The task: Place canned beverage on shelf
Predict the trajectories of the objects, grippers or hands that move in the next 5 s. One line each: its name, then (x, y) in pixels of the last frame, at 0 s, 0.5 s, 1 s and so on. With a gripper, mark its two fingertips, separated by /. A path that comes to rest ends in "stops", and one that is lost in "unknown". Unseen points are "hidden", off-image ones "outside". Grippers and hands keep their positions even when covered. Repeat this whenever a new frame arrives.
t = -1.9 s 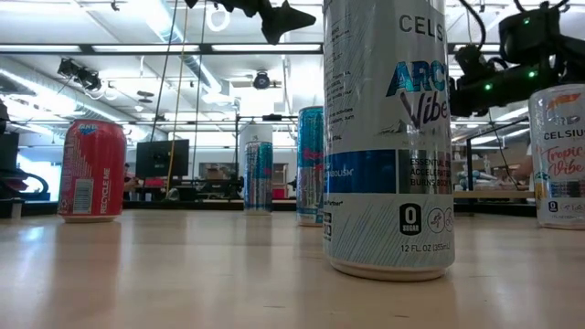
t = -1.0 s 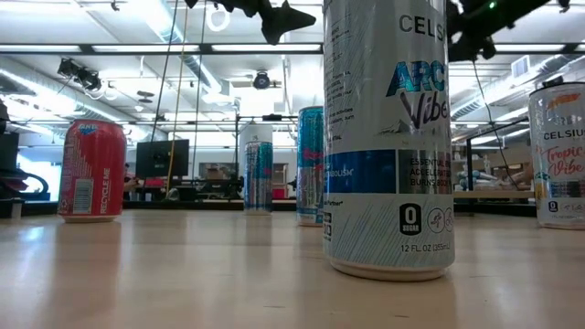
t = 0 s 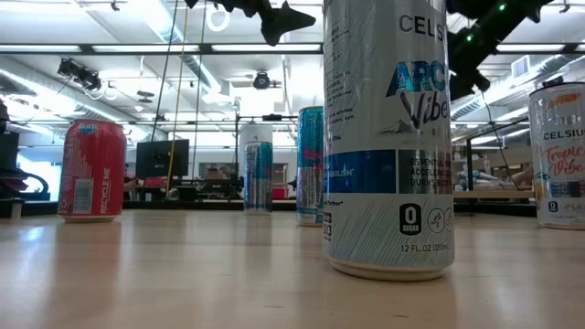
robot's right gripper: (413, 101)/(433, 110) (413, 114)/(433, 121) (420, 117)/(440, 123) (424, 118)/(435, 122) (426, 118)/(432, 120) (402, 109)/(406, 114) (389, 118)/(387, 122) (390, 124)/(389, 128) (392, 124)/(391, 130) stops

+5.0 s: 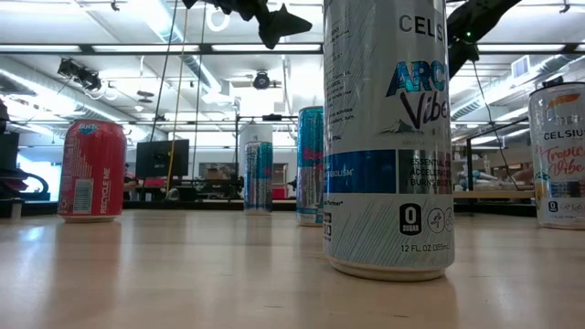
robot's left gripper: (311, 28)/outside (311, 27)/outside (310, 28)/outside (301, 44)/(290, 14) (295, 51)/(281, 22) stops
robot's right gripper: (394, 123)/(394, 130) (393, 92)/(397, 104) (375, 82)/(383, 90) (363, 92)/(372, 94) (355, 117)/(366, 117) (363, 135)/(367, 135) (374, 146)/(374, 146) (380, 149)/(380, 149) (398, 151)/(398, 151) (380, 148)/(381, 148) (375, 147)/(375, 147)

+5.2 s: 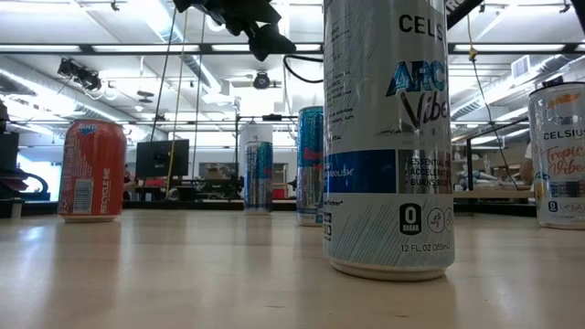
robot's left gripper: (294, 50)/(279, 22) (294, 50)/(279, 22) (294, 50)/(279, 22) (293, 52)/(278, 23) (293, 52)/(278, 23) (293, 52)/(278, 23) (293, 52)/(278, 23) (293, 52)/(278, 24) (295, 45)/(278, 15) (297, 65)/(287, 39) (313, 96)/(308, 74)
robot's right gripper: (376, 148)/(376, 148) (393, 152)/(393, 152) (402, 153)/(402, 153) (422, 154)/(422, 154) (430, 155)/(430, 155) (435, 157)/(435, 157) (413, 145)/(413, 145) (406, 99)/(406, 99) (409, 61)/(409, 61) (424, 45)/(424, 45) (437, 48)/(437, 48)

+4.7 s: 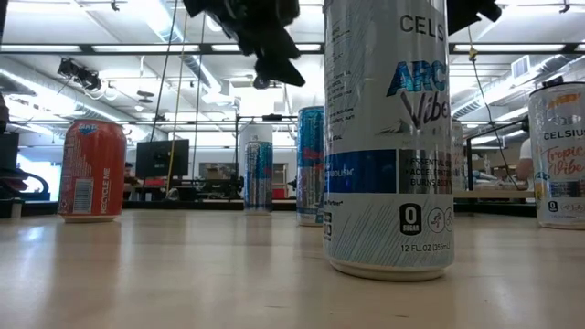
teal and pink slim can: (320, 166) (320, 166) (320, 166) (322, 166) (327, 164) (332, 162) hidden hidden hidden hidden hidden
robot's left gripper: (305, 85)/(299, 58) (314, 101)/(309, 79) (321, 122)/(316, 104) (324, 142)/(319, 126) (328, 142)/(326, 131) (338, 132)/(336, 123) (361, 61)/(364, 50) (341, 62)/(345, 53) (349, 111)/(354, 106) (341, 126)/(346, 119) (339, 131)/(343, 124)
robot's right gripper: (431, 44)/(432, 44) (439, 55)/(439, 55) (438, 58)/(438, 58) (438, 58)/(438, 58) (438, 58)/(438, 58) (438, 58)/(438, 58) (437, 57)/(437, 57) (427, 57)/(428, 57) stops

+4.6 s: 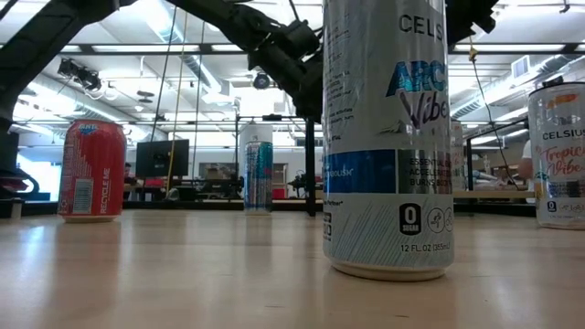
robot's left gripper: (340, 127)/(345, 120) (339, 133)/(343, 127) (339, 133)/(344, 126) (341, 124)/(346, 116) (341, 78)/(345, 67) (325, 50)/(327, 37) (313, 38)/(314, 23) (296, 31)/(295, 15) (286, 29)/(285, 13) stops
robot's right gripper: (426, 56)/(426, 56) (426, 56)/(426, 56) (426, 56)/(426, 56) (426, 56)/(426, 56) (417, 56)/(418, 57) (407, 74)/(411, 76) (384, 99)/(386, 97) (346, 96)/(351, 95) (340, 91)/(346, 90) (338, 93)/(345, 95) (330, 106)/(337, 107)

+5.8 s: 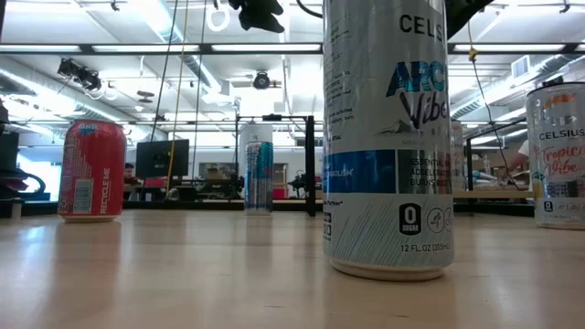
robot's right gripper: (333, 128)/(337, 128) (340, 120)/(347, 121) (376, 100)/(385, 101) (401, 119)/(414, 120) (403, 130)/(414, 130) (397, 138)/(407, 136) (397, 138)/(409, 136) (400, 140)/(414, 137) (400, 139)/(414, 137) (397, 128)/(411, 127) (395, 105)/(409, 107)

